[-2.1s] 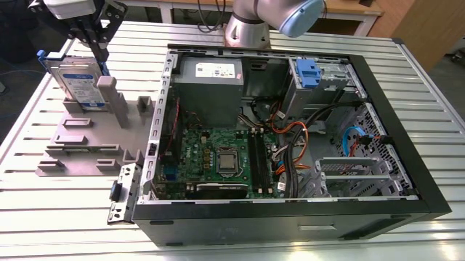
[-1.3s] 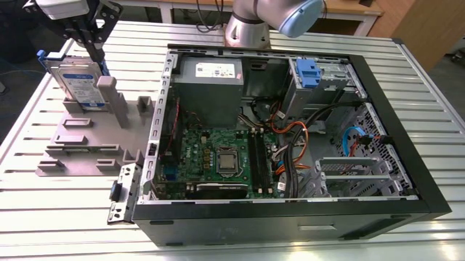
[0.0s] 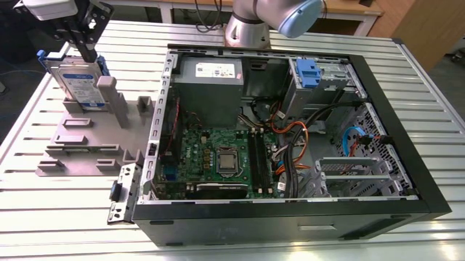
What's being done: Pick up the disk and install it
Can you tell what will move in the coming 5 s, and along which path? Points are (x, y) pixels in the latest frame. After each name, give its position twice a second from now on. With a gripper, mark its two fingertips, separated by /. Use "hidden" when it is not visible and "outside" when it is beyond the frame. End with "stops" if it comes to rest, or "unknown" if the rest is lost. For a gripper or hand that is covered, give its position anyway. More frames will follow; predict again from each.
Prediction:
gripper: (93, 60)/(93, 60) (90, 60)/(90, 60) (88, 60)/(88, 60) (86, 60)/(85, 60) (84, 60)/(83, 60) (81, 60)/(81, 60) (79, 60)/(79, 60) (77, 59)/(77, 59) (76, 57)/(76, 57) (74, 55)/(74, 55) (68, 55)/(68, 55)

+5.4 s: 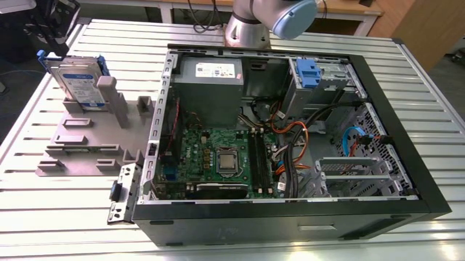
gripper: (65, 54)/(65, 54) (63, 53)/(63, 53) (61, 52)/(61, 52) (59, 51)/(59, 51) (57, 50)/(56, 50) (55, 50)/(54, 50) (52, 50)/(52, 50) (50, 50)/(50, 50) stops

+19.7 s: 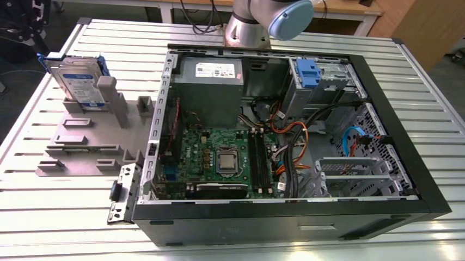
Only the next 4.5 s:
gripper: (44, 53)/(44, 53) (45, 52)/(45, 53) (47, 51)/(47, 51) (47, 51)/(47, 51) (47, 51)/(47, 51) (46, 51)/(46, 52) (46, 52)/(46, 52) (48, 51)/(48, 51) (51, 49)/(47, 54) (54, 46)/(45, 57)

